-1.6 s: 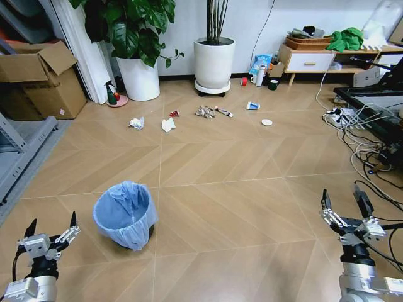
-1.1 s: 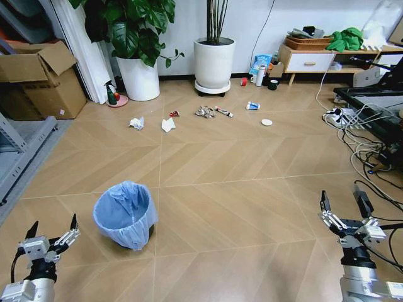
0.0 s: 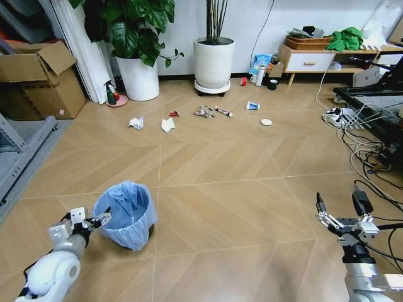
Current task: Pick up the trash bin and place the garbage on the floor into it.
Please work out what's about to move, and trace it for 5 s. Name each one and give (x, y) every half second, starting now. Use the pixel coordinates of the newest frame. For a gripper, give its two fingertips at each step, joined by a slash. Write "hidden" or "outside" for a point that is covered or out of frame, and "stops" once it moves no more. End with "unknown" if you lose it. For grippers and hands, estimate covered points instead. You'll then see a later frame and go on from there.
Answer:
trash bin with blue liner: (125, 215) (125, 216) (124, 218) (121, 212) (116, 202) (111, 192) (112, 192) (113, 194) (115, 195) stops
crumpled white paper ball: (137, 123) (137, 123) (137, 123) (137, 124) (136, 124) (136, 125) (136, 130) (142, 134) (151, 141) (162, 152) (172, 163)
flat white paper sheet: (168, 125) (168, 125) (168, 125) (168, 126) (168, 126) (167, 127) (168, 132) (176, 136) (187, 143) (200, 154) (212, 165)
crushed red can: (174, 114) (174, 114) (174, 114) (174, 114) (174, 115) (174, 115) (175, 120) (181, 123) (192, 129) (204, 138) (215, 147)
crumpled brown paper: (205, 112) (205, 112) (205, 112) (205, 112) (205, 113) (205, 114) (207, 118) (215, 122) (226, 127) (240, 136) (253, 144)
robot's left gripper: (86, 214)/(109, 209) (90, 208)/(103, 205) (97, 212)/(98, 211) (90, 200)/(91, 200) (79, 191)/(79, 191) (80, 189)/(80, 189) (82, 190)/(82, 190) (83, 191)/(83, 191) (85, 193)/(85, 193) stops
robot's right gripper: (350, 196)/(320, 195) (354, 198)/(322, 197) (351, 195)/(320, 195) (345, 199)/(313, 200) (328, 201)/(300, 201) (328, 200)/(301, 200) (332, 199)/(304, 198) (331, 197)/(303, 197) (332, 197)/(304, 197) stops

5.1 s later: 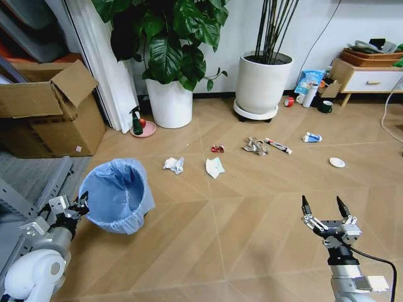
trash bin with blue liner: (117, 196) (116, 195) (116, 195) (116, 195) (116, 198) (116, 201) (114, 201) (112, 200) (111, 199) (111, 198) (113, 203)
crumpled white paper ball: (174, 165) (184, 182) (193, 201) (195, 226) (196, 233) (196, 235) (196, 235) (195, 236) (193, 238) (193, 240) (206, 227)
flat white paper sheet: (215, 167) (228, 184) (241, 203) (249, 229) (251, 235) stops
crushed red can: (218, 149) (230, 163) (241, 178) (249, 197) (250, 202) stops
crumpled brown paper: (256, 146) (271, 160) (286, 174) (296, 193) (299, 197) stops
robot's left gripper: (86, 194)/(86, 194) (86, 193)/(86, 193) (86, 193)/(86, 193) (86, 193)/(86, 193) (86, 194)/(86, 194) (85, 197)/(86, 197) (82, 196)/(82, 196) (81, 196)/(81, 196) (80, 195)/(81, 195) (81, 194)/(81, 194) (81, 202)/(81, 202)
robot's right gripper: (335, 198)/(305, 198) (334, 197)/(305, 197) (333, 196)/(304, 197) (332, 196)/(303, 197) (283, 206)/(261, 212) (246, 227)/(230, 235) (224, 227)/(210, 235) (211, 230)/(196, 238) (198, 230)/(191, 235) (196, 236)/(196, 236) (212, 224)/(212, 224)

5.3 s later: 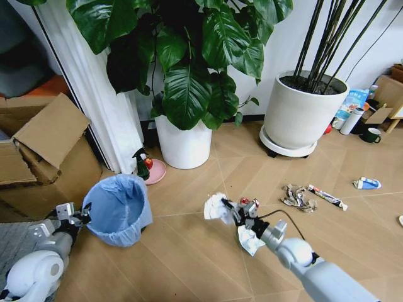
trash bin with blue liner: (118, 209) (139, 215) (136, 212) (132, 209) (128, 209) (126, 208) (126, 207) (125, 207) (126, 207) (130, 210) (134, 214)
crumpled white paper ball: (219, 209) (176, 190) (157, 205) (140, 223) (136, 222) (135, 221) (134, 219) (134, 219) (134, 219) (138, 223) (142, 226)
flat white paper sheet: (251, 237) (251, 237) hidden (251, 237) (251, 237) (251, 237) (250, 238) (247, 236) (239, 232) (215, 213) (190, 195)
robot's left gripper: (89, 204)/(89, 204) (112, 204)/(112, 204) (109, 201)/(109, 201) (105, 199)/(105, 199) (100, 201)/(100, 201) (99, 200)/(99, 200) (98, 200)/(98, 200) (97, 199)/(97, 199) (98, 199)/(98, 199) (99, 201)/(99, 201) (105, 204)/(105, 204)
robot's right gripper: (223, 201)/(223, 201) (184, 181)/(184, 181) (134, 191)/(134, 191) (156, 183)/(149, 194) (224, 184)/(208, 194) (274, 230)/(254, 231) (265, 231)/(247, 233) (250, 230)/(237, 231) (247, 230)/(243, 230) (248, 230)/(248, 230) (223, 196)/(223, 196)

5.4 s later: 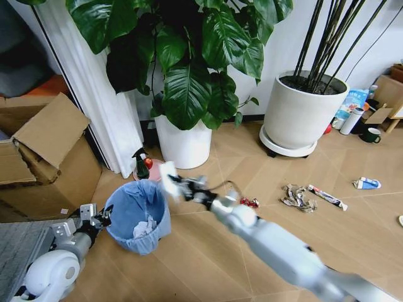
crumpled white paper ball: (145, 229) (144, 230) (141, 227) (139, 225) (138, 224) (138, 224) (138, 224) (138, 224) (139, 225) stops
flat white paper sheet: (170, 181) (140, 195) (141, 225) (139, 223) (137, 222) (137, 222) (137, 222) (137, 222) (138, 223) stops
crushed red can: (250, 203) (250, 203) (250, 203) (250, 203) (250, 203) (250, 203) (250, 203) (249, 203) (239, 194) (225, 182) (173, 175)
robot's right gripper: (172, 176)/(172, 176) (140, 190)/(139, 191) (152, 183)/(144, 195) (211, 177)/(195, 187) (269, 195)/(251, 196) (269, 199)/(252, 200) (264, 199)/(247, 199) (258, 199)/(245, 200) (254, 200)/(250, 201) (251, 195)/(249, 195) (180, 160)/(177, 162)

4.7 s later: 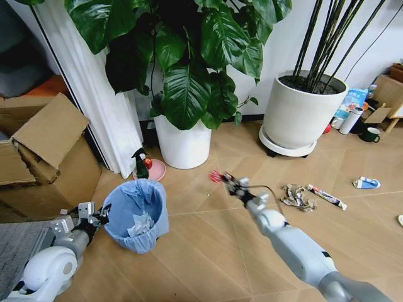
crushed red can: (219, 177) (142, 174) (140, 198) (145, 218) stops
crumpled brown paper: (299, 199) (299, 199) (299, 199) (299, 199) (299, 199) (299, 199) (297, 199) (290, 201) (279, 207) (270, 213) (258, 220)
robot's right gripper: (224, 174)/(222, 175) (150, 170)/(148, 173) (141, 184)/(136, 190) (150, 183)/(139, 199) (225, 162)/(208, 169) (285, 185)/(266, 186) (299, 199)/(279, 198) (299, 202)/(279, 200) (299, 202)/(279, 201) (299, 202)/(279, 201) (295, 205)/(276, 205)

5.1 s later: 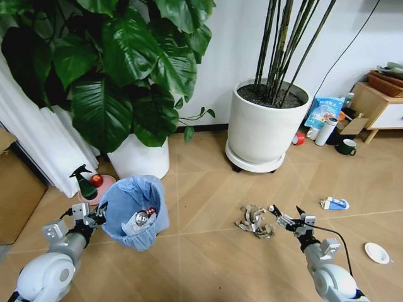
trash bin with blue liner: (134, 213) (135, 213) (134, 213) (133, 213) (133, 213) (132, 213) (133, 214) (141, 218) (145, 219) stops
crumpled white paper ball: (139, 225) (139, 225) (139, 225) (138, 225) (137, 225) (136, 225) (137, 226) (144, 229) (148, 231) stops
flat white paper sheet: (135, 224) (136, 224) (136, 224) (135, 224) (134, 224) (133, 225) (134, 226) (140, 229) (145, 230) stops
crushed red can: (145, 216) (146, 216) (146, 216) (145, 217) (144, 217) (143, 217) (144, 219) (151, 222) (155, 224) stops
crumpled brown paper: (255, 221) (245, 225) (242, 226) (240, 225) (240, 226) (240, 226) (243, 221) (222, 197) (170, 182) (141, 193) (136, 204)
robot's left gripper: (106, 204)/(106, 204) (107, 204)/(107, 204) (107, 204)/(107, 204) (105, 204)/(105, 204) (102, 205)/(102, 205) (103, 205)/(103, 205) (104, 204)/(104, 204) (116, 207)/(116, 207) (120, 208)/(120, 208) (121, 205)/(121, 205) (119, 202)/(119, 202)
robot's right gripper: (294, 207)/(275, 207) (285, 220)/(266, 221) (281, 221)/(263, 223) (263, 225)/(246, 229) (244, 220)/(231, 223) (240, 221)/(237, 222) (242, 222)/(242, 222) (236, 197)/(236, 197) (169, 174)/(169, 174) (135, 194)/(135, 195) (143, 187)/(138, 194)

